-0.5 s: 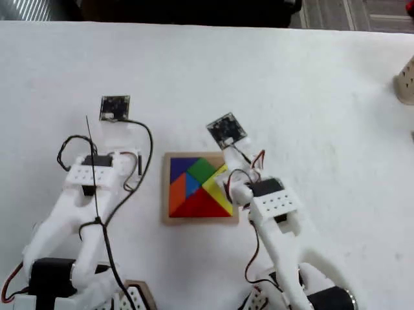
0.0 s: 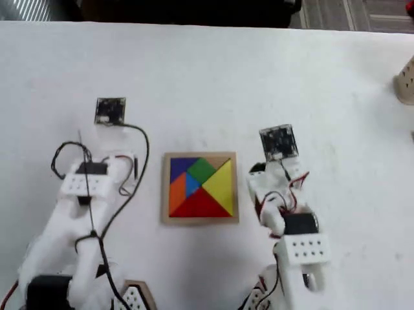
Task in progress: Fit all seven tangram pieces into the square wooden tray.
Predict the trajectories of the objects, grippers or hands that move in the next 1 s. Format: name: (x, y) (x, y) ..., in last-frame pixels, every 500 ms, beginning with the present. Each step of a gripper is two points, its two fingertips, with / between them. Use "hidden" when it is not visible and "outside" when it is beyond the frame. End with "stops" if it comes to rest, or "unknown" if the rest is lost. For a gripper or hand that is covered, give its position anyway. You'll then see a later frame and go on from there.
left gripper: (122, 160)/(115, 160) (115, 180)/(108, 180) (112, 199)/(105, 199)
right gripper: (267, 165)/(258, 167) (276, 187)/(268, 189) (270, 209)/(264, 212)

